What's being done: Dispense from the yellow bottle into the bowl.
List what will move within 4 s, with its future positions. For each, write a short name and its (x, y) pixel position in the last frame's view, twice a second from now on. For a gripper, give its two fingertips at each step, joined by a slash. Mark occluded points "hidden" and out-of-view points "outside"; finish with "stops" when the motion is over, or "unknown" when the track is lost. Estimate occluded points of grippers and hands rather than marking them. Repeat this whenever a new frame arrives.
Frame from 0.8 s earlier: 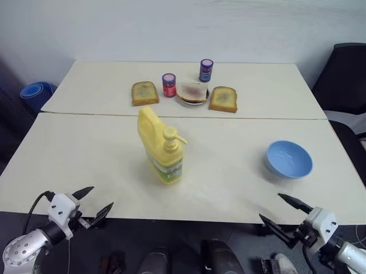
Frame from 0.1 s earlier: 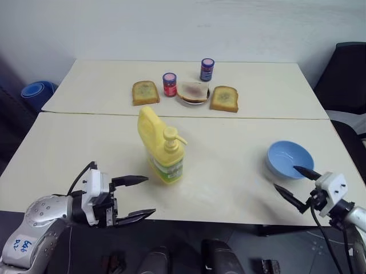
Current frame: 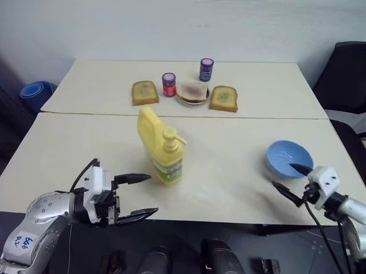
blue bowl: (289, 159) (290, 158) (258, 151) (233, 150) (218, 154) (213, 155) (213, 153) (216, 151) (220, 150)
left gripper: (152, 176)/(158, 209) (155, 176)/(162, 209) (144, 145)/(148, 165) (154, 125)/(156, 135) (181, 118)/(182, 122) (190, 120)/(191, 123) (190, 120)/(190, 123) (186, 119)/(186, 121) (183, 117)/(183, 120)
right gripper: (290, 164)/(272, 182) (278, 163)/(269, 172) (252, 165)/(245, 172) (232, 169)/(227, 178) (219, 175)/(216, 184) (214, 177)/(212, 186) (214, 173)/(210, 183) (217, 170)/(213, 180) (221, 167)/(215, 176)

